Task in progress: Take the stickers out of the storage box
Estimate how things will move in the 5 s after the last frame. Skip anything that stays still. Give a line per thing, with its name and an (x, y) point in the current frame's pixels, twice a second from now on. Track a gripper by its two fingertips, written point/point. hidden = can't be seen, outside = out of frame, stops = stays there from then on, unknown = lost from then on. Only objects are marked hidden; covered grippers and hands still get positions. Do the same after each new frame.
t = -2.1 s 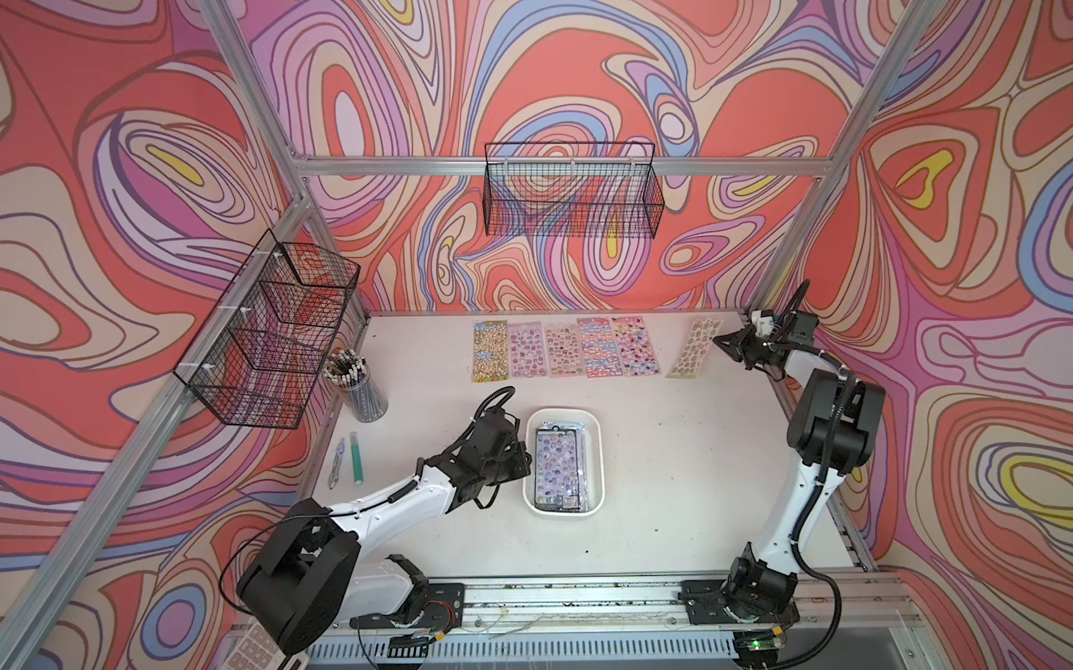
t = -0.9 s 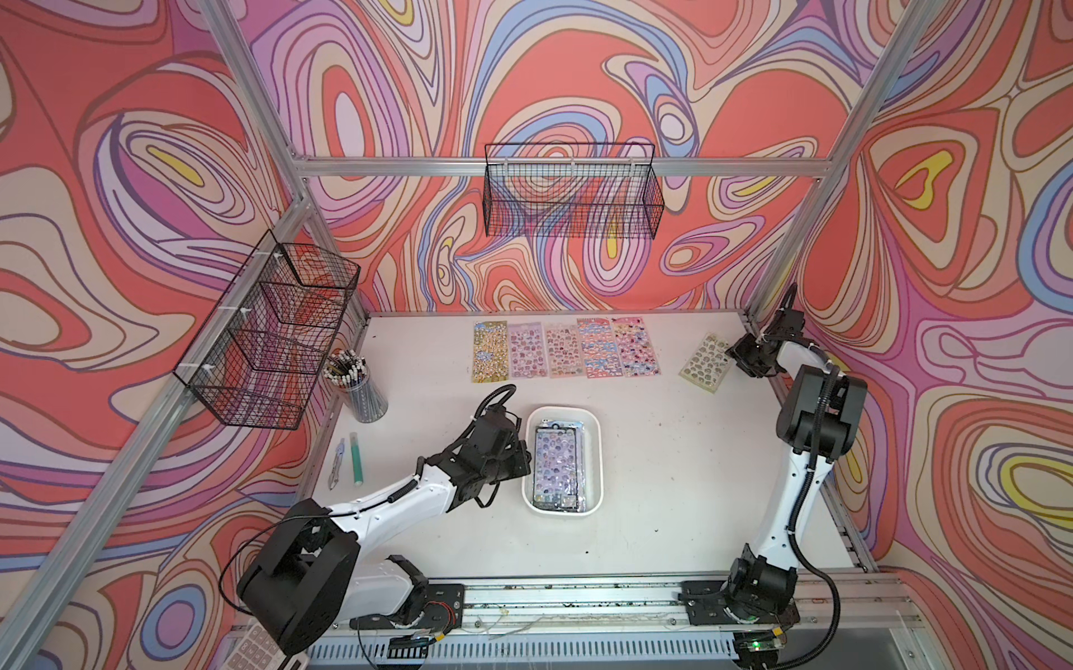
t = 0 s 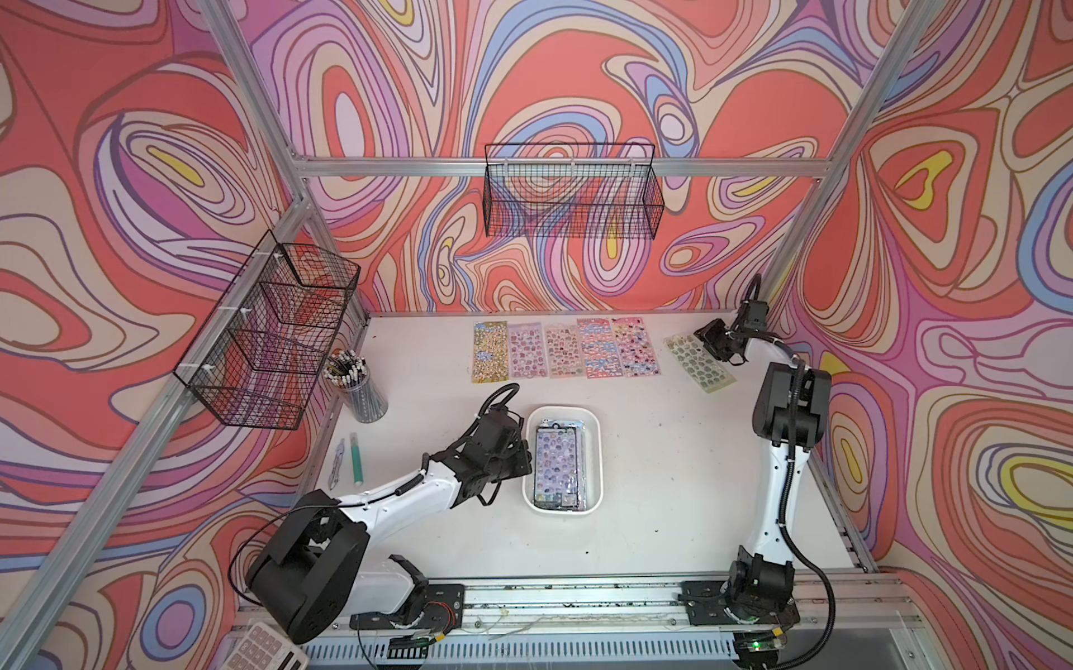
green sticker sheet: (699, 360) (698, 361) (697, 362) (696, 361) (690, 357) (680, 350) stops
white storage box: (562, 461) (561, 461) (560, 461) (561, 461) (562, 460) (564, 458) (565, 457) (567, 453) (573, 451) stops
purple black-edged sticker sheet: (555, 467) (554, 467) (553, 467) (554, 467) (556, 467) (557, 465) (558, 464) (561, 459) (568, 457) stops
robot's left gripper: (528, 457)/(530, 457) (529, 453)/(531, 453) (526, 458)/(528, 457) (527, 458)/(529, 457) (528, 458)/(530, 458) (530, 456)/(532, 456) (530, 456)/(532, 456) (532, 454)/(534, 453) (541, 443)/(548, 440) (520, 436)/(540, 430) (497, 429)/(521, 425)
robot's right gripper: (697, 332)/(705, 343) (730, 354)/(740, 368) (727, 372)/(737, 387) (722, 375)/(730, 389) (712, 366)/(720, 378) (691, 363)/(698, 374) (676, 362)/(683, 372) (673, 359)/(682, 368) (631, 404)/(643, 409) (614, 434)/(628, 436) (610, 445)/(620, 446)

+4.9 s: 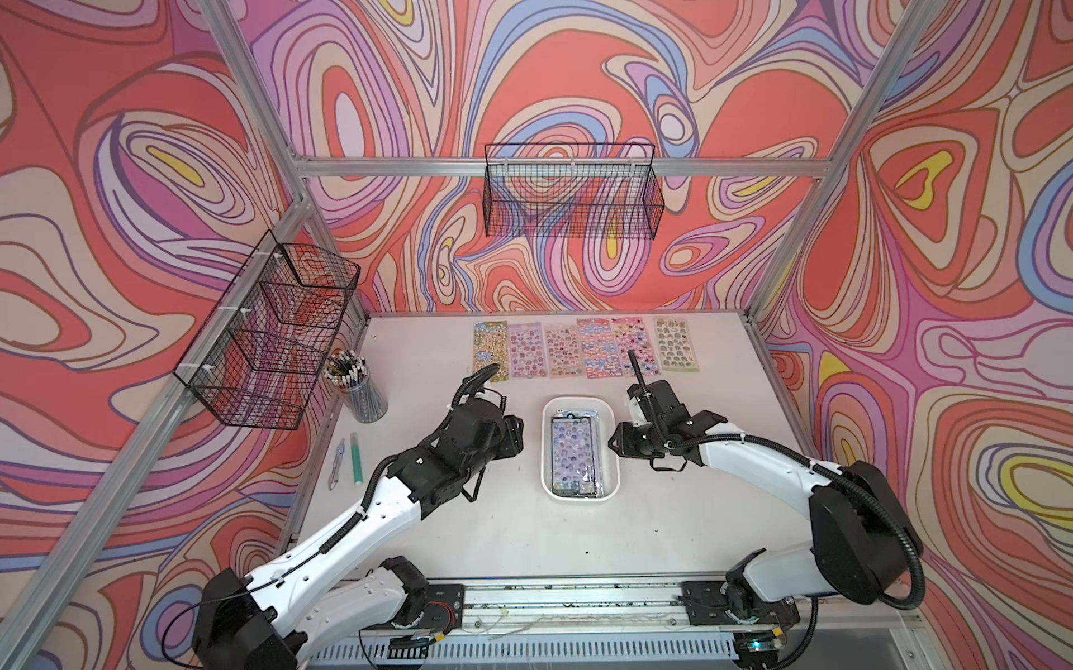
robot's left gripper: (498, 426)/(522, 422) (517, 437)/(535, 435) (525, 428)/(543, 427) (520, 426)/(538, 425) (540, 435)/(558, 435) (571, 440)/(585, 440) stops
robot's right gripper: (609, 444)/(621, 445) (608, 446)/(612, 447) (607, 448)/(607, 448) (594, 451)/(594, 451) (615, 441)/(615, 441) stops

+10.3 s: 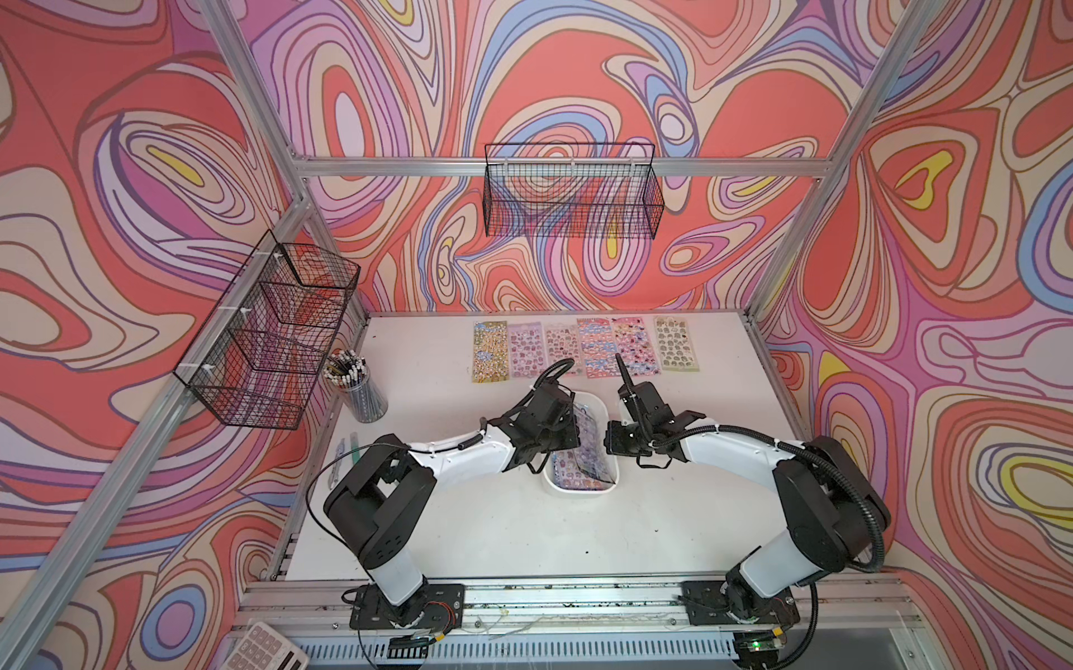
purple black-edged sticker sheet: (585, 442) (574, 441) (561, 421) (494, 383) (464, 360) (458, 346) (453, 345) (456, 349) (454, 353) stops
robot's left gripper: (575, 432)/(579, 431) (571, 429)/(571, 428) (553, 402)/(554, 402) (486, 365)/(487, 365) (457, 339)/(457, 339) (455, 328)/(455, 328) (450, 323)/(450, 323) (453, 334)/(454, 334) (440, 336)/(451, 335) (436, 337)/(452, 335) (467, 308)/(483, 306)

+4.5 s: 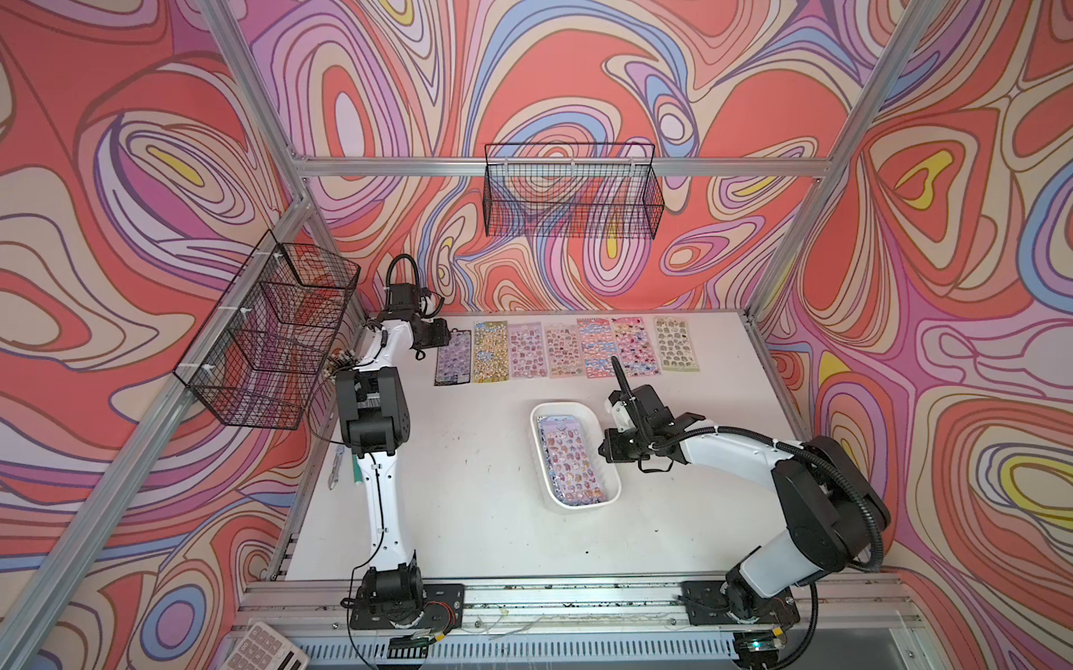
pink sticker sheet: (572, 462) (573, 464) (577, 466) (583, 464) (586, 465) (588, 466) (590, 467) (591, 467) (593, 466) (597, 459) (600, 456)
robot's left gripper: (436, 337)/(452, 335) (467, 308)/(483, 306) (512, 360)/(526, 358) (565, 431)/(581, 433) (571, 447)/(588, 450) (567, 454)/(586, 457) (569, 462)/(587, 464) (570, 461)/(590, 463) (572, 463)/(591, 462) (577, 453)/(593, 451) (578, 447)/(593, 445)

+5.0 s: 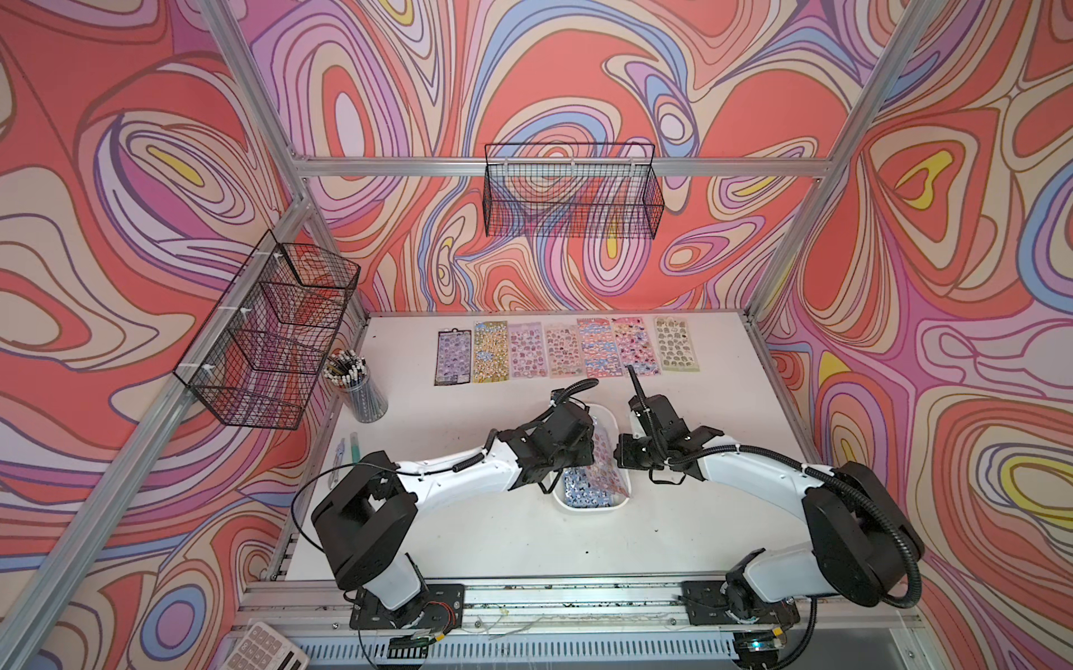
pink sticker sheet: (600, 456) (601, 451) (603, 452) (598, 450) (571, 438) (503, 415) (494, 412) (492, 413) (485, 420) (460, 425) (449, 425)
robot's left gripper: (578, 447)/(593, 445) (585, 441)/(599, 439) (590, 442)/(600, 440) (592, 446)/(593, 446) (566, 417)/(566, 417) (493, 396)/(493, 396) (488, 403)/(488, 403) (489, 406)/(489, 406) (478, 415)/(478, 415) (453, 413)/(453, 413) (438, 417)/(445, 415)

